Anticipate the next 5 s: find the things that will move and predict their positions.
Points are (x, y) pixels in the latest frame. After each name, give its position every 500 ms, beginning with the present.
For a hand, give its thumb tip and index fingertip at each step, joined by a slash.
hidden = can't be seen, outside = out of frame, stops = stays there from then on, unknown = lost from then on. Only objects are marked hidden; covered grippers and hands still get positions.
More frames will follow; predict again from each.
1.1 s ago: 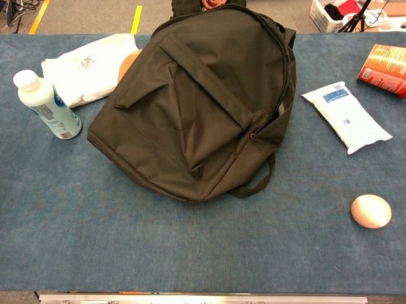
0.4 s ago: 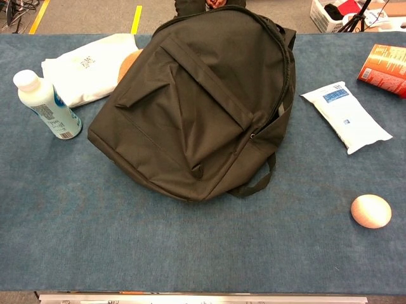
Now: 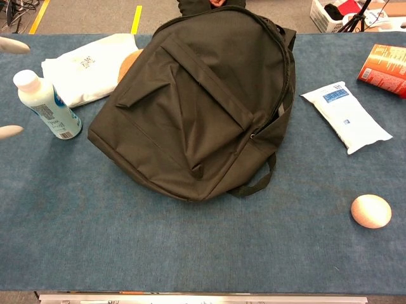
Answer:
robot hand: (22, 129)/(29, 50) (72, 160)/(100, 91) (101, 170)/(129, 102) (126, 160)/(147, 99) (141, 156)/(155, 99) (143, 152)/(154, 93) (142, 144)/(152, 83) (146, 162)/(156, 105) (115, 142)/(121, 77) (39, 129)/(27, 47) outside

